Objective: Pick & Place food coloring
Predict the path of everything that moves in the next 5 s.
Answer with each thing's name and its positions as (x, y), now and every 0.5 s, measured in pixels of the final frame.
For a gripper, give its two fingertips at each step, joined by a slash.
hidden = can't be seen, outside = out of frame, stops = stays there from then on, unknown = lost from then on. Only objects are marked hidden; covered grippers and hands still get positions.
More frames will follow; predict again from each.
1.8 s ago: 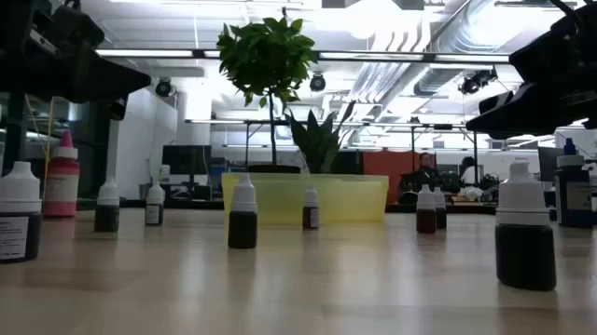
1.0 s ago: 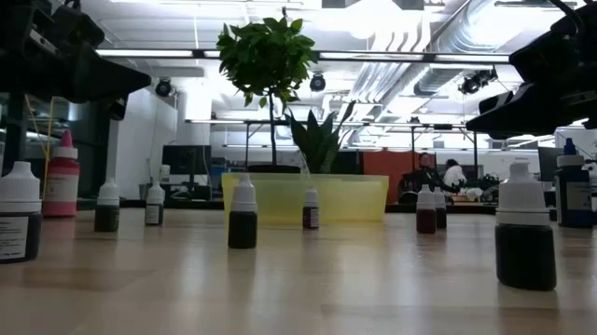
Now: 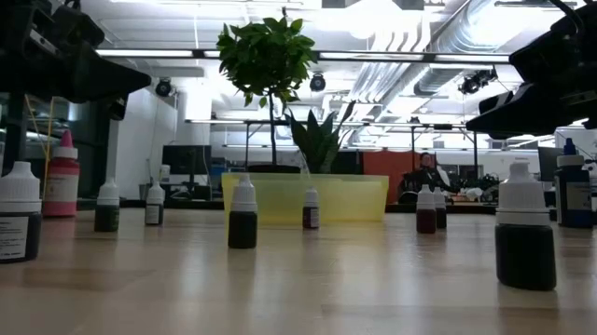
robot's left gripper: (148, 84)/(148, 84) (148, 84)/(148, 84) (149, 81)/(149, 81) (149, 40)/(149, 40) (135, 9)/(135, 9) (109, 13)/(109, 13) (53, 60)/(53, 60) (72, 83)/(72, 83) (56, 103)/(73, 104) (55, 140)/(79, 146) (58, 148)/(81, 153)

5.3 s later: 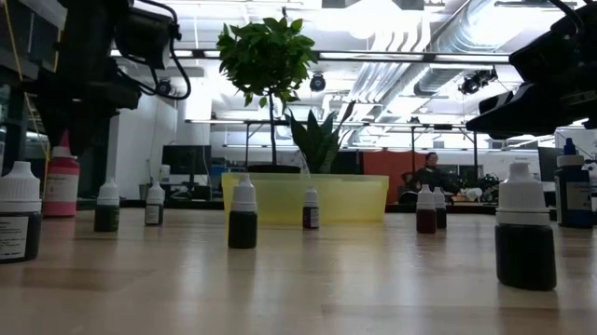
large pink food coloring bottle: (63, 179) (63, 179) (63, 179) (63, 179) (67, 176) (99, 156) (178, 122) (237, 123) (242, 147) (246, 171) (249, 182)
robot's left gripper: (61, 148)/(78, 153) (61, 149)/(76, 152) (62, 149)/(77, 152) (57, 161)/(72, 164) (61, 159)/(69, 161) (93, 137)/(102, 135) (173, 107)/(178, 104) (240, 106)/(243, 105) (242, 135)/(250, 136) (245, 161)/(255, 162) (243, 164)/(253, 165)

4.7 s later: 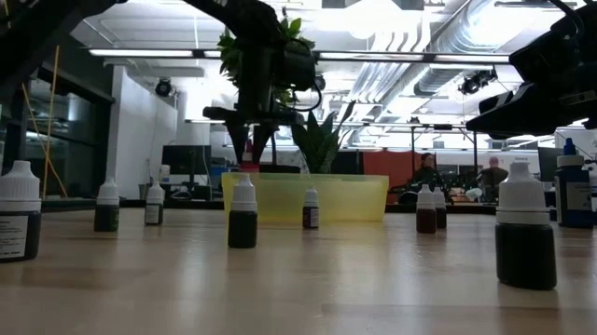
robot's left gripper: (243, 162)/(253, 163) (242, 164)/(255, 166) (241, 164)/(256, 166) (250, 159)/(265, 161) (249, 122)/(260, 121) (163, 55)/(162, 45) (8, 65)/outside outside (5, 57)/outside (18, 115)/outside (11, 125)/outside

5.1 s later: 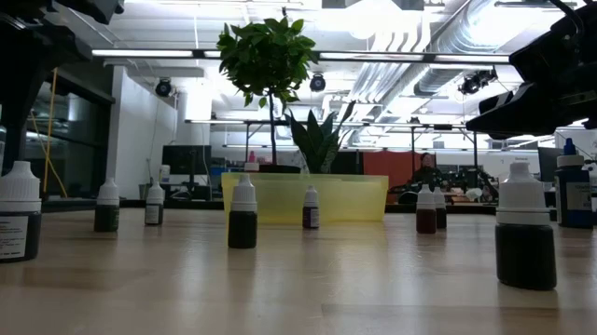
large purple food coloring bottle: (0, 166) (35, 120) (70, 74) (172, 83) (253, 112) (257, 143) (251, 166) (247, 181) (248, 186) stops
robot's left gripper: (8, 124)/outside outside (46, 50)/(26, 38) (180, 45)/(180, 37) (258, 102)/(266, 98) (249, 125)/(260, 125) (244, 149)/(255, 149) (241, 164)/(252, 164) (240, 164)/(253, 164) (237, 161)/(262, 163) (260, 123)/(282, 122)

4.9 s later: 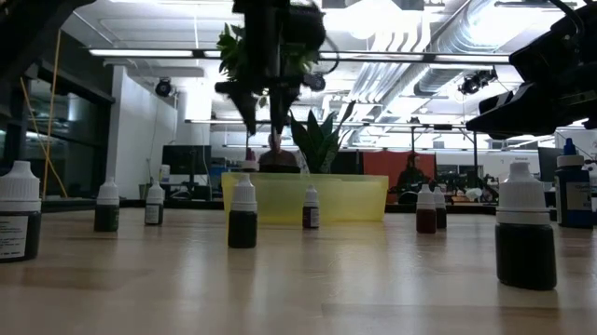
robot's left gripper: (255, 134)/(278, 133) (288, 94)/(300, 85) (280, 70)/(280, 49) (229, 91)/(232, 74) (173, 119)/(189, 109) (150, 155)/(170, 147) (145, 187)/(163, 186) (155, 187)/(168, 188) (153, 187)/(164, 188) (152, 198)/(162, 199) (153, 197)/(163, 199)

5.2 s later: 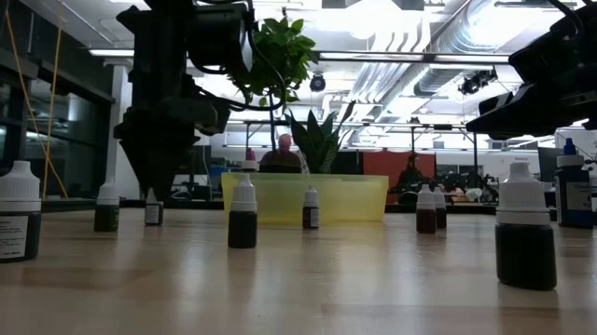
small dark bottle with white cap: (155, 205) (157, 200) (170, 179) (210, 127) (257, 113) (296, 134) (316, 153) (336, 171) (351, 189) (347, 202) (346, 204)
robot's left gripper: (153, 197)/(163, 199) (155, 198)/(160, 199) (160, 190)/(163, 190) (214, 109)/(217, 107) (255, 111)/(258, 110) (301, 131)/(304, 131) (328, 159)/(330, 159) (338, 164)/(341, 163) (347, 177)/(350, 177) (339, 194)/(342, 194) (342, 197)/(348, 197)

